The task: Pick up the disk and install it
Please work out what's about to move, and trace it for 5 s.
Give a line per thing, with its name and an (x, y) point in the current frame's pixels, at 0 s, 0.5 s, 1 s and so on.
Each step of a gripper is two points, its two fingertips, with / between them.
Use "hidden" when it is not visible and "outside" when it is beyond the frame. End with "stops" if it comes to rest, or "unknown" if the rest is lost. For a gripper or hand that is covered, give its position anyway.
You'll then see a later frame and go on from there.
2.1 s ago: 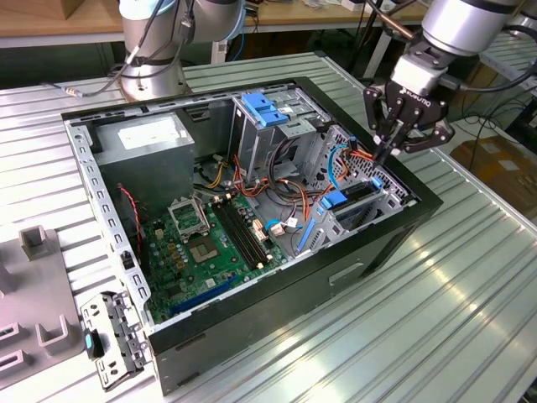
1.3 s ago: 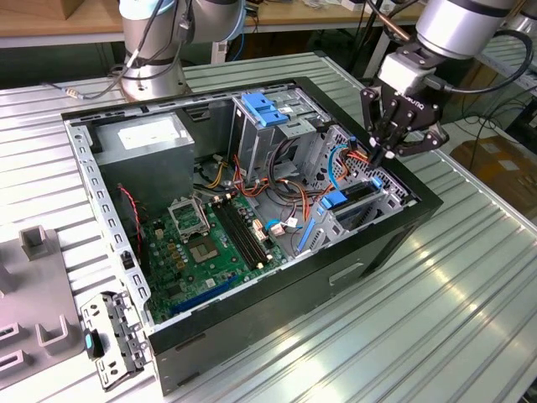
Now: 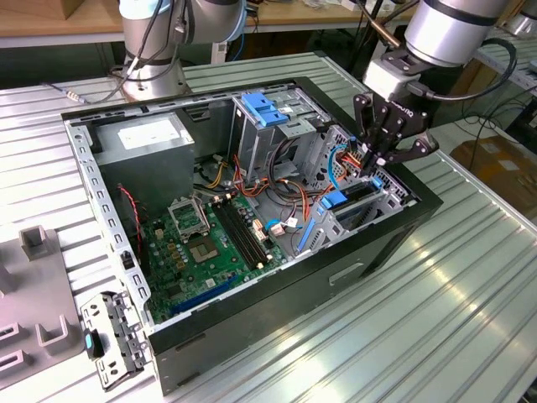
gripper: (367, 167)/(370, 170) (365, 171)/(368, 174) (366, 173)/(369, 176) (365, 174)/(369, 177) (366, 176)/(369, 179) (365, 178)/(368, 180) stops

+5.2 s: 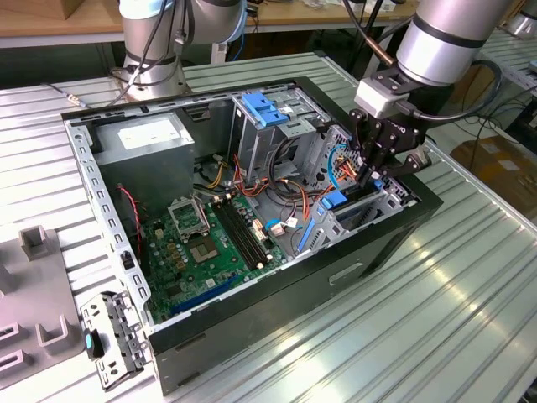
gripper: (362, 180)/(365, 183) (364, 174)/(370, 180) (366, 174)/(369, 177) (368, 175)/(368, 175) (368, 175)/(368, 175) (368, 174)/(368, 175) (363, 176)/(364, 176) (366, 171)/(366, 172) (371, 161)/(371, 161) (371, 149)/(372, 149) (363, 140)/(363, 141)

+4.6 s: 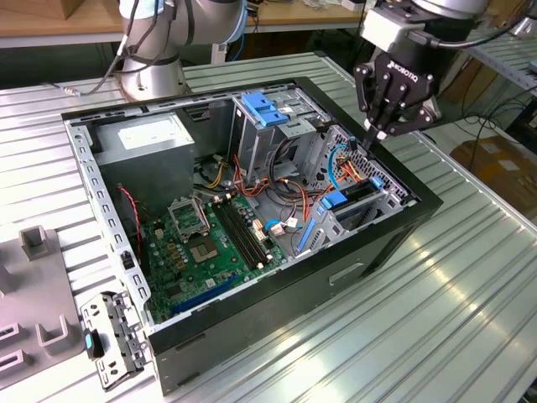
gripper: (370, 147)/(370, 147) (361, 139)/(361, 139) (358, 136)/(358, 136) (351, 134)/(352, 135) (353, 140)/(356, 142) (352, 141)/(363, 147) (353, 139)/(364, 144) (349, 140)/(360, 146) (350, 143)/(360, 148) (353, 147)/(357, 149) (354, 149)/(357, 151)

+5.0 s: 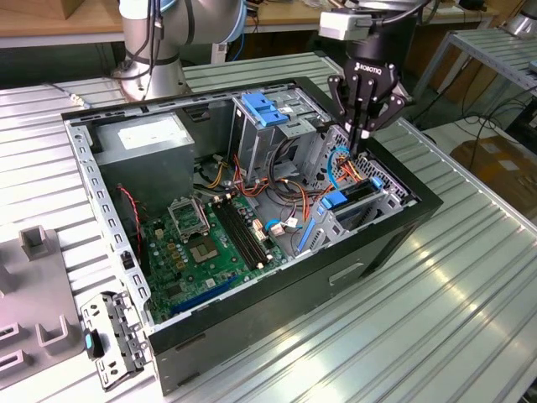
gripper: (354, 149)/(357, 151) (358, 155)/(361, 157) (361, 160)/(364, 162) (357, 163)/(361, 165) (357, 165)/(360, 168) (358, 170)/(361, 172) (359, 172)/(362, 174) (359, 174)/(362, 176) (358, 175)/(361, 178) stops

